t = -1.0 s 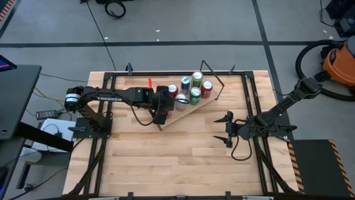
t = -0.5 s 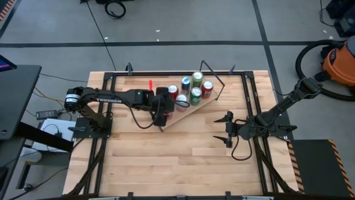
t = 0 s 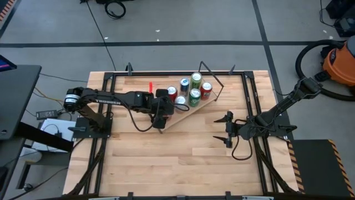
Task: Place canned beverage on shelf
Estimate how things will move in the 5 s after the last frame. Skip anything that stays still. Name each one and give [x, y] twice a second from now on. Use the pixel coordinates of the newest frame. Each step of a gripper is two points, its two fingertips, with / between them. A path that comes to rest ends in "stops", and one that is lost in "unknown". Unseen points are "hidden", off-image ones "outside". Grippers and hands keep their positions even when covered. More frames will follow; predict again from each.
robot's left gripper: [170, 102]/[169, 117] [169, 105]/[168, 117] [167, 105]/[167, 116] [168, 105]/[170, 116] [167, 112]/[168, 123] [159, 106]/[159, 117] [148, 106]/[148, 117] [143, 109]/[143, 120] [142, 116]/[140, 126] stops
robot's right gripper: [213, 136]/[214, 122] [213, 136]/[213, 122] [213, 136]/[213, 122] [214, 136]/[214, 121] [217, 129]/[216, 114] [220, 115]/[221, 102] [225, 103]/[228, 91] [222, 102]/[225, 92] [223, 97]/[228, 88] [225, 93]/[230, 85] [225, 93]/[230, 85]

